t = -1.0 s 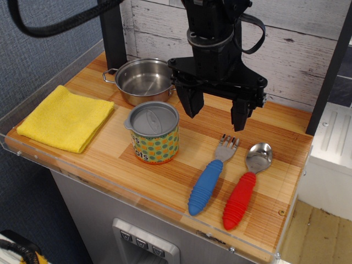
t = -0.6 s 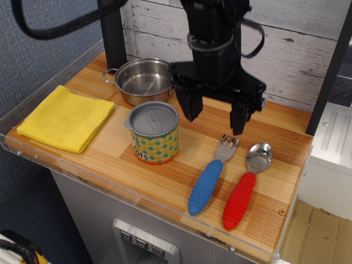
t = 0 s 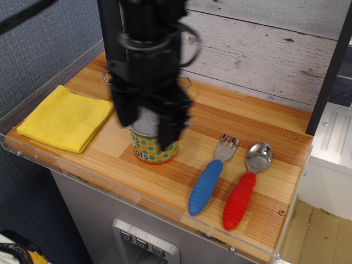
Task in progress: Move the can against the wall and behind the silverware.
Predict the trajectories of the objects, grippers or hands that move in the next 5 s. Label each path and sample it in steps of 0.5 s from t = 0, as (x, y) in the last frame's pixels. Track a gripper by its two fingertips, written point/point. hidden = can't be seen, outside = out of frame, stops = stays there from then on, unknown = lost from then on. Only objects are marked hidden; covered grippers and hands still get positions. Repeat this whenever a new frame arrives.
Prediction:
peas and carrots can: (155, 133) (155, 132) (157, 130) (160, 128) (167, 124) (186, 115) (205, 106) (222, 98) (238, 96) (242, 97) (246, 97)
black robot gripper: (126, 125)/(166, 149) (97, 135)/(125, 164) (106, 129)/(132, 157) (116, 123)/(138, 149) (128, 117)/(149, 141) (149, 108)/(170, 132) (169, 98)/(191, 122) (187, 92)/(210, 115) (203, 87)/(226, 109) (190, 78)/(216, 100) (178, 70)/(205, 91)

